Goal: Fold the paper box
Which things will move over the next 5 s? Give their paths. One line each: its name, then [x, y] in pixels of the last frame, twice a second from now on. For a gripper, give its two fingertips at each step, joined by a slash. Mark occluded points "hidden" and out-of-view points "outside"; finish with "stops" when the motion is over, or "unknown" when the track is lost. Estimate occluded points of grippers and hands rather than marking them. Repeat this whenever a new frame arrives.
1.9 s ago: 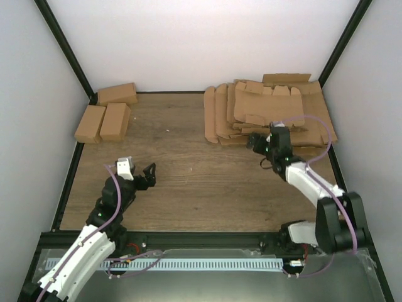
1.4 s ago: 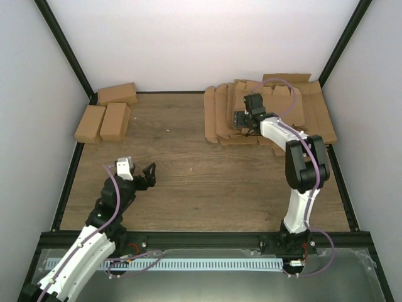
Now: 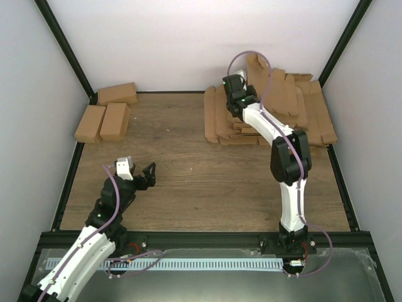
brown cardboard box blank: [271, 89] [261, 82] [211, 165] stops
robot's left gripper: [134, 165]/[154, 164] [134, 165]/[154, 164] [136, 171]/[152, 165] [151, 182]/[163, 171] [166, 194]/[174, 184] [174, 195]/[180, 186] [181, 188]/[185, 184] [178, 174]/[178, 174] [174, 192]/[183, 185] [180, 189]/[188, 182] [183, 185]/[183, 184]
robot's right gripper: [249, 91]/[249, 91] [248, 91]/[248, 91] [190, 184]/[203, 174] [199, 173]/[218, 166] [222, 165]/[240, 165] [221, 164]/[238, 164] [222, 166]/[240, 166] [224, 167]/[242, 166] [227, 151]/[248, 152] [232, 146]/[252, 150] [239, 151]/[260, 156]

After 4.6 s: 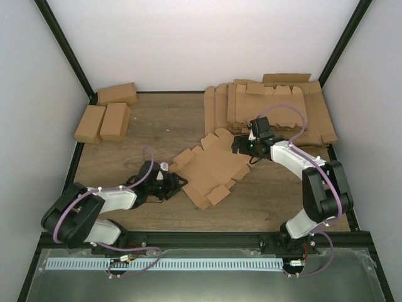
brown cardboard box blank: [209, 167] [210, 169] [213, 180] [217, 197] [220, 202] [212, 198] [209, 200] [207, 201] [207, 201] [208, 197] [209, 193]
robot's left gripper: [181, 188]/[188, 182] [183, 184]/[183, 184] [178, 188]/[178, 188] [179, 190]/[179, 190] [190, 191]/[190, 191] [183, 170]/[183, 170] [187, 169]/[193, 174] [187, 165]/[199, 169] [161, 171]/[173, 170] [165, 169]/[176, 168] [165, 171]/[176, 170]
robot's right gripper: [233, 146]/[253, 150] [240, 151]/[260, 156] [240, 147]/[261, 152] [226, 152]/[245, 153] [221, 151]/[240, 148] [221, 167]/[238, 167] [220, 179]/[235, 181] [217, 180]/[234, 179] [202, 178]/[219, 167] [206, 173]/[220, 161] [201, 172]/[218, 157]

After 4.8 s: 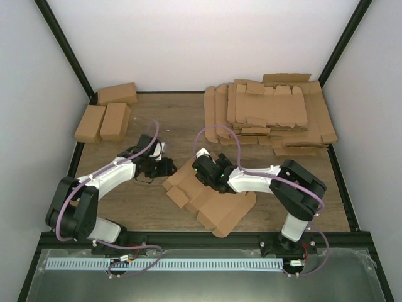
brown cardboard box blank: [209, 193] [209, 193] [209, 193] [209, 192] [209, 190] [210, 188] [212, 186] [213, 184] [214, 182] [214, 185] [212, 191]
robot's left gripper: [165, 171]/[176, 170] [166, 170]/[177, 168] [167, 170]/[177, 168] [167, 170]/[177, 169] [168, 168]/[179, 167] [173, 168]/[182, 167] [179, 169]/[184, 168] [185, 165]/[189, 165] [188, 162]/[188, 162] [190, 168]/[190, 168] [189, 170]/[189, 170]
robot's right gripper: [204, 171]/[220, 158] [204, 169]/[221, 156] [213, 166]/[226, 156] [218, 161]/[228, 154] [217, 155]/[225, 149] [215, 153]/[220, 150] [215, 149]/[215, 149] [214, 147]/[214, 147] [215, 146]/[216, 146] [222, 159]/[228, 157] [221, 163]/[232, 160]

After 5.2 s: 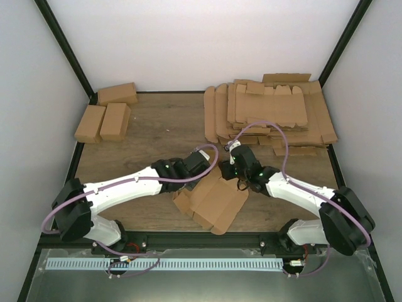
robot's left gripper: [190, 170]/[190, 170] [195, 175]/[195, 175] [196, 183]/[196, 183] [195, 182]/[196, 183] [187, 174]/[188, 174] [186, 170]/[187, 170] [188, 173]/[189, 174] stops
robot's right gripper: [219, 164]/[230, 160] [221, 167]/[231, 164] [224, 177]/[233, 175] [224, 177]/[236, 176] [225, 189]/[237, 192] [222, 198]/[229, 201] [218, 196]/[225, 199] [217, 177]/[226, 179] [213, 164]/[223, 162] [214, 157]/[224, 155] [213, 157]/[221, 155]

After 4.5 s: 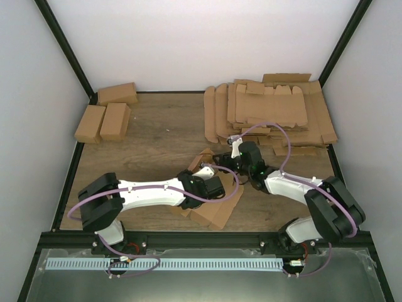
brown cardboard box blank: [209, 191] [209, 191] [212, 188] [210, 197] [211, 202] [212, 204] [213, 205] [212, 202] [210, 198] [209, 198] [211, 202]
robot's left gripper: [185, 173]/[186, 174] [185, 173]/[186, 174] [185, 173]/[186, 173] [187, 175]/[188, 176] [191, 181]/[192, 182] [191, 182]/[192, 183] [192, 183]/[192, 184] [192, 183]/[193, 184] [190, 173]/[191, 174] [192, 176]/[193, 177] [193, 179]/[194, 180]
robot's right gripper: [214, 157]/[224, 154] [213, 157]/[220, 155] [215, 153]/[215, 153] [217, 168]/[217, 168] [216, 178]/[219, 177] [228, 169]/[235, 169] [227, 159]/[233, 161] [214, 162]/[219, 165] [209, 151]/[214, 153] [210, 156]/[215, 159] [212, 162]/[217, 165]

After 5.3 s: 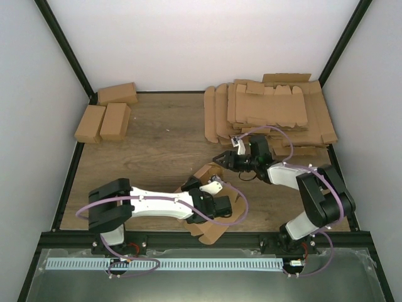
brown cardboard box blank: [211, 203] [197, 186] [198, 186] [199, 187] [200, 188] [199, 191] [192, 186] stops
robot's left gripper: [192, 177]/[193, 178] [188, 168]/[188, 168] [187, 169]/[187, 169] [186, 169]/[186, 170] [186, 170]/[186, 170] [189, 173]/[195, 182] [186, 154]/[202, 162] [151, 141]/[160, 139] [158, 153]/[158, 153] [170, 161]/[172, 160] [173, 167]/[179, 164]
robot's right gripper: [213, 160]/[219, 162] [213, 160]/[219, 162] [221, 172]/[227, 175] [216, 190]/[216, 190] [225, 181]/[225, 181] [225, 181]/[225, 181] [224, 178]/[224, 178] [220, 178]/[220, 178] [217, 193]/[217, 193] stops

